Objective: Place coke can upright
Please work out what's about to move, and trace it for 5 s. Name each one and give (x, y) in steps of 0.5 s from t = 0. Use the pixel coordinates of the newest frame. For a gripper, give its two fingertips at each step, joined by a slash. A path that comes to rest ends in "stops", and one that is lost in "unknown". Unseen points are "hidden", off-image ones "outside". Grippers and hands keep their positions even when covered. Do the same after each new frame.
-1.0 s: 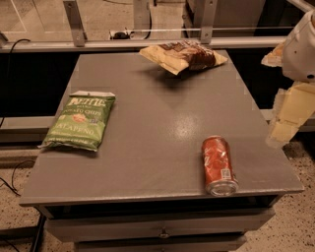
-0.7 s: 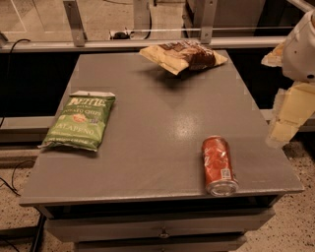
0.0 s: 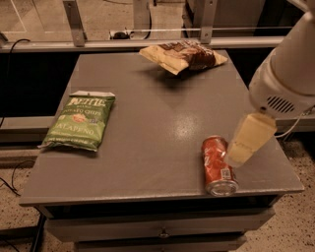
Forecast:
red coke can: (219, 166) (219, 166) (219, 166) (219, 166) (219, 166) (219, 166) (219, 166) (219, 167) (219, 167) (214, 146) (210, 125)
robot gripper: (231, 162)/(251, 98) (203, 165)/(239, 104) (190, 161)/(241, 108) (190, 157)/(252, 111) (189, 149)/(261, 116) (188, 143)/(266, 125) (187, 144)/(266, 136) (191, 150)/(251, 143) (196, 157)/(236, 151) (193, 135)/(228, 129) (190, 113)/(220, 107)

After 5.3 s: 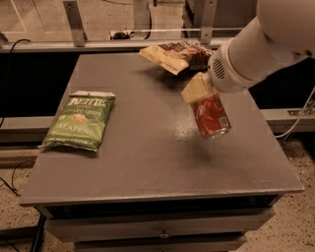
red coke can: (208, 111) (203, 94) (199, 91) (191, 94) (190, 97) (192, 100) (193, 102) (194, 106) (194, 110) (195, 115) (195, 117)
robot gripper: (188, 99)/(215, 92) (184, 81)/(202, 71) (183, 76)/(194, 65) (174, 81)/(184, 70) (174, 86)/(183, 74) (177, 91)/(186, 76) (181, 95)/(190, 79) (184, 99)/(194, 82) (188, 106)/(198, 81) (193, 116)/(203, 79) (196, 121)/(206, 77)

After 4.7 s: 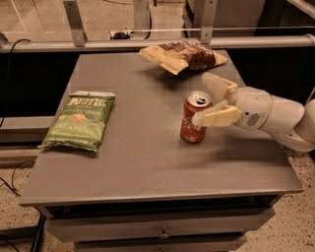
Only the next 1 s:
robot gripper: (194, 120)/(204, 78) (204, 120)/(214, 74) (226, 117)/(236, 66)

